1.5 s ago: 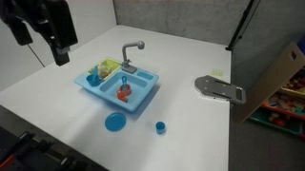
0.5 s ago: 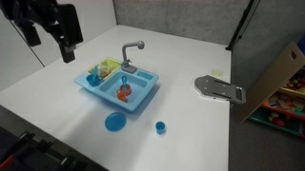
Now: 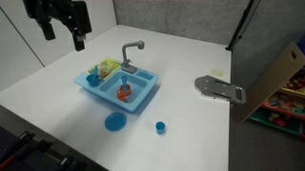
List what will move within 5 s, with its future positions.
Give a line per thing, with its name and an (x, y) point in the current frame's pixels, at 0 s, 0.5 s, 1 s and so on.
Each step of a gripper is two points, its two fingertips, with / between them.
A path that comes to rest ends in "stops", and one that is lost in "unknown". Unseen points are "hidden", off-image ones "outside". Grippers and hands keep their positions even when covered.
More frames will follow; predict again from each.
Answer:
gripper: (79, 51)/(52, 41) (85, 46)/(62, 39) (88, 45)/(70, 39) (94, 54)/(77, 49) (97, 64)/(81, 59) (98, 65)/(82, 61) (99, 68)/(84, 65) (102, 70)/(88, 66) (100, 72)/(93, 70) (100, 72)/(96, 71) (101, 71)/(98, 70)

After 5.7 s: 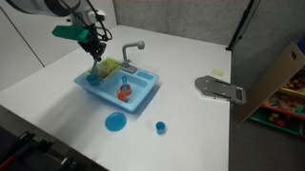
blue toy knife: (94, 67) (99, 64) (118, 77) (140, 91) (153, 97) (154, 96) (161, 94) (165, 102) (170, 114) (168, 116) (167, 117)
gripper: (100, 61)/(97, 60) (104, 56)/(101, 55) (126, 69)/(122, 67) (150, 86)/(146, 84) (163, 91)/(160, 89) (163, 92)/(159, 89) (169, 88)/(166, 86) (173, 97)/(170, 95) (178, 109)/(175, 106) (177, 110)/(174, 107) (174, 110)/(171, 107)

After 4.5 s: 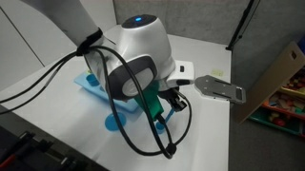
blue toy knife: (168, 116) (167, 117) (165, 117) (164, 118) (163, 121) (162, 123) stops
gripper: (177, 110)/(174, 107) (174, 110)/(171, 107) (170, 110)/(168, 108) (171, 111)/(168, 108) (170, 114)/(167, 111) (169, 117)/(166, 114) (171, 115)/(168, 112) (170, 115)/(167, 112) (171, 117)/(165, 110) (174, 119)/(161, 105) (170, 111)/(157, 97)

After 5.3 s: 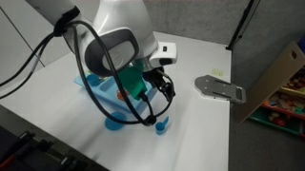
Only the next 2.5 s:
gripper: (169, 99)/(155, 88) (158, 86)/(145, 77) (143, 77)/(129, 68) (129, 69)/(114, 59) (120, 53)/(102, 44) (108, 32)/(87, 25)

